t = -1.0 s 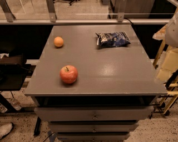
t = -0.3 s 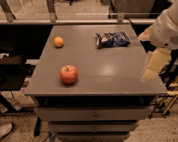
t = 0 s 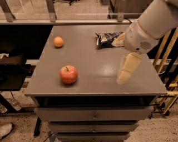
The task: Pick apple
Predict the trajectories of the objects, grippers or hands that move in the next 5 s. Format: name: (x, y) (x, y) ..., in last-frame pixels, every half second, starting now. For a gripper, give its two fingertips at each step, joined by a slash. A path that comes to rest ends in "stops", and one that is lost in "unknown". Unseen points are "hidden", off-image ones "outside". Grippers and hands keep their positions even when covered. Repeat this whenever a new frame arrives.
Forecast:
red apple: (69, 74) (69, 74) (69, 74) (69, 74) (69, 74) (69, 74) (69, 74) (63, 75) (49, 77) (21, 88) (21, 117)
robot gripper: (120, 83)/(113, 44) (109, 84)/(102, 46) (100, 87)/(92, 51) (92, 88)/(83, 54) (85, 88)/(75, 55) (81, 90)/(72, 59) (80, 88)/(72, 62) (75, 81)/(72, 69) (73, 76)/(72, 74) (74, 76)/(73, 74) (76, 77)/(75, 75)

